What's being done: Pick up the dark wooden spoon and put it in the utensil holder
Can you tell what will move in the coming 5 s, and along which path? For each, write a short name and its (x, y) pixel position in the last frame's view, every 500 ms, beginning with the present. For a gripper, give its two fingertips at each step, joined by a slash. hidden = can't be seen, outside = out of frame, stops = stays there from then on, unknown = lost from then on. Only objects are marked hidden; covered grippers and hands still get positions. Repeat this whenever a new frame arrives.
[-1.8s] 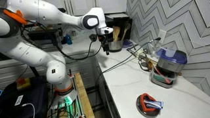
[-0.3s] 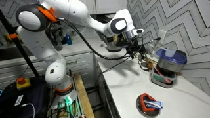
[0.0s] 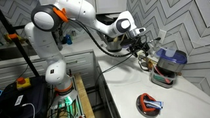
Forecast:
dark wooden spoon: (152, 67) (152, 67) (152, 67) (152, 67) (152, 67) (152, 67) (152, 66) (154, 63) (155, 58) (156, 52) (157, 42)
purple plastic lid: (172, 56) (172, 56) (172, 56) (172, 56) (170, 57) (169, 58) (170, 58) (170, 58) (157, 72) (145, 85) (145, 85)
translucent plastic scoop: (169, 52) (169, 52) (169, 52) (169, 52) (166, 51) (165, 51) (167, 52) (168, 52) (169, 78) (170, 101) (169, 101)
gripper: (147, 56)/(138, 57) (147, 56)/(137, 58) (153, 56)/(143, 60) (154, 57)/(144, 60) (153, 59)/(143, 62) (152, 63)/(145, 65) (149, 65)/(147, 66) (149, 58)/(147, 58) (145, 49)/(143, 49) (144, 48)/(142, 48) (145, 35)/(143, 35)

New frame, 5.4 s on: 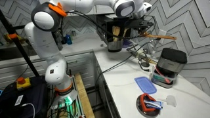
dark wooden spoon: (157, 37) (148, 44) (140, 49) (138, 45) (132, 40) (127, 38) (127, 39) (123, 35) (115, 29) stops
gripper: (141, 33)/(140, 33) (132, 46)/(131, 46) (128, 40)/(127, 39) (130, 34)/(129, 33) (126, 29)/(125, 28) (123, 26)/(122, 25) (122, 26)/(122, 25) (121, 26)/(120, 24) (112, 14)/(112, 12) (114, 10)/(113, 8) (114, 17)/(113, 16)

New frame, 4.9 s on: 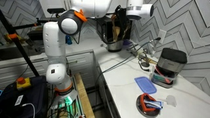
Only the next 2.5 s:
dark wooden spoon: (115, 29) (113, 33) (113, 37) (113, 38) (112, 40) (112, 41)
gripper: (114, 16)/(113, 15) (113, 21)/(112, 20) (112, 26)/(112, 25) (113, 30)/(112, 29) (113, 32)/(112, 31) (115, 30)/(113, 24)

